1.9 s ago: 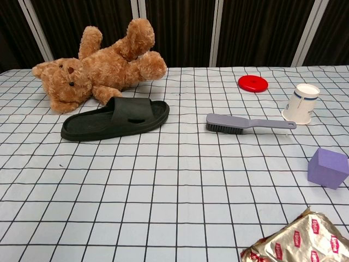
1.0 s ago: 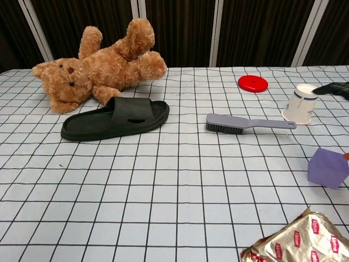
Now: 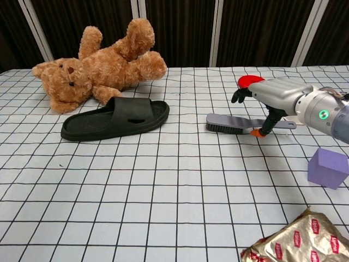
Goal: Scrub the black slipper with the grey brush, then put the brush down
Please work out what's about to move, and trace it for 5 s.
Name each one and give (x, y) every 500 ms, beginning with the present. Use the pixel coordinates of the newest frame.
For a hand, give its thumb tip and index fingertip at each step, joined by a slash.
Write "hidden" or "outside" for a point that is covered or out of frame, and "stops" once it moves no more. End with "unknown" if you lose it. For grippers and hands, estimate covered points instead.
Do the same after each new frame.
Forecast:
grey brush: (246, 124) (246, 124) (246, 124) (246, 124) (246, 123) (247, 123) (247, 124) (246, 120) (241, 103) (222, 92) (202, 94)
left robot hand: outside outside outside outside outside outside outside (0, 139)/(28, 94) (42, 144)/(72, 103) (67, 151)/(97, 115) (66, 152)/(93, 122)
right robot hand: (251, 132)/(232, 102) (241, 134)/(226, 110) (235, 132)/(223, 113) (230, 131)/(220, 114) (226, 130)/(216, 114) (225, 130)/(216, 116) (225, 130)/(217, 118) (223, 125)/(216, 112) (218, 106)/(211, 91) (199, 93)/(193, 78) (178, 94)/(174, 80)

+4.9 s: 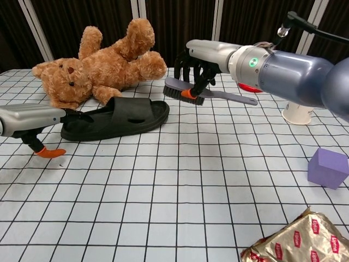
grey brush: (205, 94) (188, 97) (165, 103) (159, 109) (164, 111) (168, 112) (163, 115) (149, 116) (162, 113) (174, 114) (167, 117)
black slipper: (117, 120) (116, 119) (117, 118) (117, 119) (117, 119) (119, 120) (120, 120) (122, 122) stops
left robot hand: (66, 151)/(93, 121) (64, 155)/(90, 126) (65, 156)/(91, 127) (64, 157)/(90, 128) (63, 159)/(90, 129) (66, 161)/(93, 131) (70, 163)/(97, 133) (73, 167)/(101, 136) (72, 169)/(100, 139) stops
right robot hand: (182, 93)/(177, 80) (165, 94)/(162, 80) (141, 100)/(139, 85) (133, 106)/(131, 91) (139, 110)/(137, 95) (144, 112)/(142, 97) (139, 116)/(137, 100) (125, 117)/(123, 100) (137, 113)/(137, 98) (150, 114)/(149, 99) (143, 117)/(141, 101)

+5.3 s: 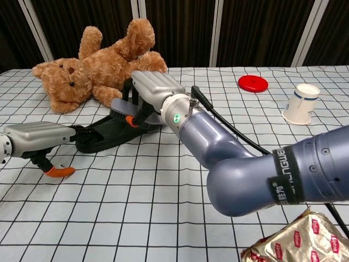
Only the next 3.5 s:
grey brush: (152, 117) (170, 115) (192, 107) (210, 105) (257, 120) (268, 133) stops
left robot hand: (75, 170)/(103, 139) (72, 172)/(101, 140) (67, 170)/(98, 131) (50, 159)/(79, 101) (8, 149)/(21, 96) (0, 154)/(18, 103) (0, 153)/(16, 100) outside
right robot hand: (127, 118)/(125, 102) (146, 115)/(145, 99) (169, 105)/(167, 90) (187, 103)/(185, 86) (234, 122)/(229, 105) (245, 136)/(228, 106) (242, 136)/(223, 98) (313, 134)/(290, 81)

